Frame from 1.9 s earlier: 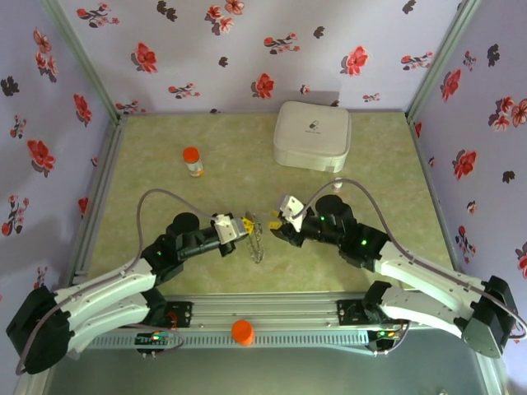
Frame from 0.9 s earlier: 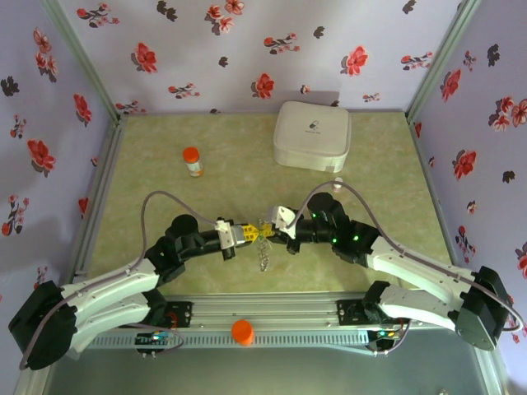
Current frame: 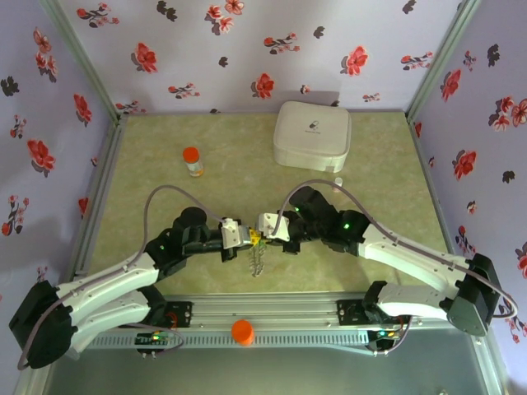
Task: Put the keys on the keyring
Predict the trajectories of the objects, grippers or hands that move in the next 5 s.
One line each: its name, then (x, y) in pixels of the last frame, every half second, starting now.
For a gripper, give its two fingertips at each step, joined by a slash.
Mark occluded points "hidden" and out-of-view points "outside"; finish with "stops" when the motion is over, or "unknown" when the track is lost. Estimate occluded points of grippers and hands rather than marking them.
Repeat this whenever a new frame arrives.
metal keyring disc: (257, 249) (261, 249) (261, 248) (261, 248) (264, 250) (265, 252) (268, 252) (274, 253) (271, 255) stops
key with green tag: (256, 244) (258, 242) (257, 242) (258, 242) (261, 243) (262, 243) (265, 241) (268, 243) (267, 246) (267, 249) (268, 251)
key with yellow tag: (257, 238) (260, 237) (259, 237) (257, 240) (257, 244) (259, 247) (260, 249) stops
robot's left gripper: (260, 238)/(260, 238) (260, 237)/(260, 237) (260, 236)/(260, 236) (259, 236)/(259, 237) (263, 239)/(263, 239) (264, 241)/(264, 242) (264, 237)/(265, 245) (270, 240)/(271, 246) stops
robot's right gripper: (263, 237)/(263, 237) (268, 240)/(269, 231) (268, 235)/(268, 235) (268, 236)/(268, 234) (267, 240)/(269, 231) (266, 242)/(267, 238) (272, 240)/(272, 239) (274, 244)/(274, 244) (275, 245)/(275, 235) (275, 247)/(276, 238) (272, 242)/(272, 242)

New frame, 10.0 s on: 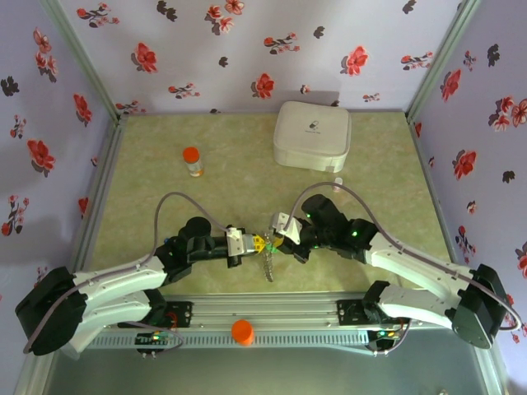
robot's right gripper: (275, 244)/(275, 244) (273, 247)/(274, 242) (270, 246)/(271, 241) (270, 244)/(270, 244) (269, 245)/(269, 245) (275, 241)/(277, 232) (270, 245)/(272, 236) (268, 246)/(270, 237) (269, 244)/(269, 243) (272, 245)/(273, 244) (271, 248)/(271, 248)

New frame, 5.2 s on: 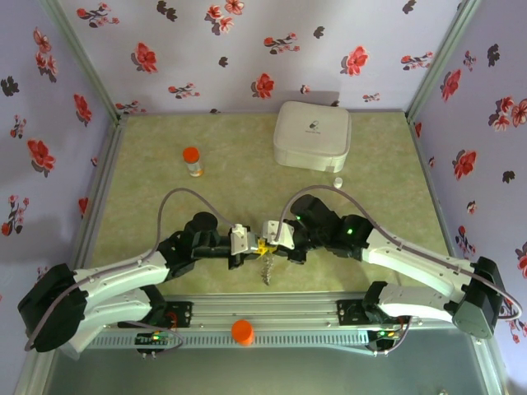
metal keyring disc: (268, 258) (267, 257) (267, 256) (267, 256) (267, 255) (269, 253) (271, 248) (239, 237) (239, 231) (257, 235) (261, 235)
key with green tag: (268, 250) (268, 249) (267, 250) (266, 250) (265, 250) (265, 249) (264, 242) (236, 234) (229, 224) (237, 217) (242, 216)
key with yellow tag: (263, 252) (261, 253) (261, 252) (262, 251) (262, 250) (264, 246) (272, 233) (242, 224) (230, 219) hidden hidden
robot's left gripper: (268, 249)/(268, 249) (265, 248)/(265, 248) (267, 244)/(267, 245) (267, 243)/(267, 244) (267, 243)/(267, 243) (266, 240)/(266, 241) (241, 215)/(251, 230) (178, 194)/(199, 198) (174, 197)/(194, 198) (175, 198)/(195, 199) (179, 199)/(199, 201)
robot's right gripper: (271, 248)/(271, 248) (276, 250)/(278, 241) (276, 250)/(278, 241) (269, 251)/(272, 241) (273, 242)/(274, 241) (276, 239)/(276, 239) (277, 233)/(277, 233) (240, 221)/(240, 220) (265, 219)/(265, 219) (295, 231)/(295, 231) (307, 233)/(308, 225)

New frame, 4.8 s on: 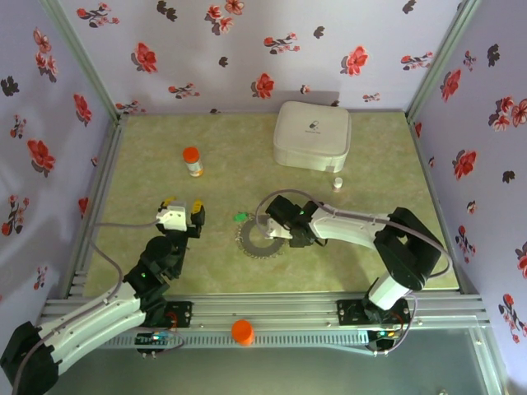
metal keyring disc: (261, 235) (262, 235) (262, 235) (262, 235) (262, 235) (262, 235) (261, 235) (263, 234) (263, 237) (262, 242) (260, 247)
key with green tag: (241, 216) (242, 216) (242, 216) (243, 216) (243, 216) (243, 216) (242, 216) (248, 216) (261, 224) (260, 228) (260, 232)
key with yellow tag: hidden (276, 217) (276, 217) (276, 217) (276, 217) (276, 217) (276, 216) (280, 221) (273, 230) (269, 233) (265, 236)
robot's left gripper: (177, 198)/(197, 200) (187, 199)/(207, 203) (209, 198)/(227, 203) (221, 199)/(237, 203) (226, 202)/(241, 206) (228, 202)/(241, 205) (228, 201)/(241, 205) (223, 198)/(237, 203) (238, 208)/(242, 213) (256, 226)/(257, 231) (261, 233)/(261, 239)
robot's right gripper: (302, 232)/(302, 227) (299, 227)/(303, 217) (289, 223)/(298, 219) (285, 249)/(293, 247) (281, 250)/(288, 248) (281, 250)/(285, 249) (281, 249)/(281, 249) (281, 238)/(281, 238) (273, 231)/(273, 231) (267, 234)/(268, 234) (265, 237)/(265, 237)

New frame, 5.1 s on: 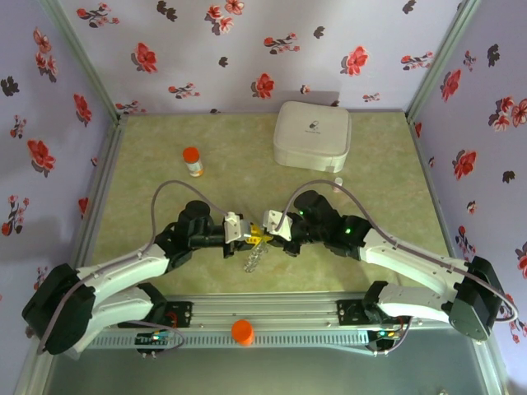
robot's right gripper: (265, 237)/(265, 237) (264, 237)/(264, 237) (273, 239)/(277, 226) (268, 245)/(272, 233) (269, 250)/(272, 239) (269, 238)/(272, 231) (267, 235)/(268, 230) (265, 234)/(266, 234) (266, 237)/(266, 236) stops

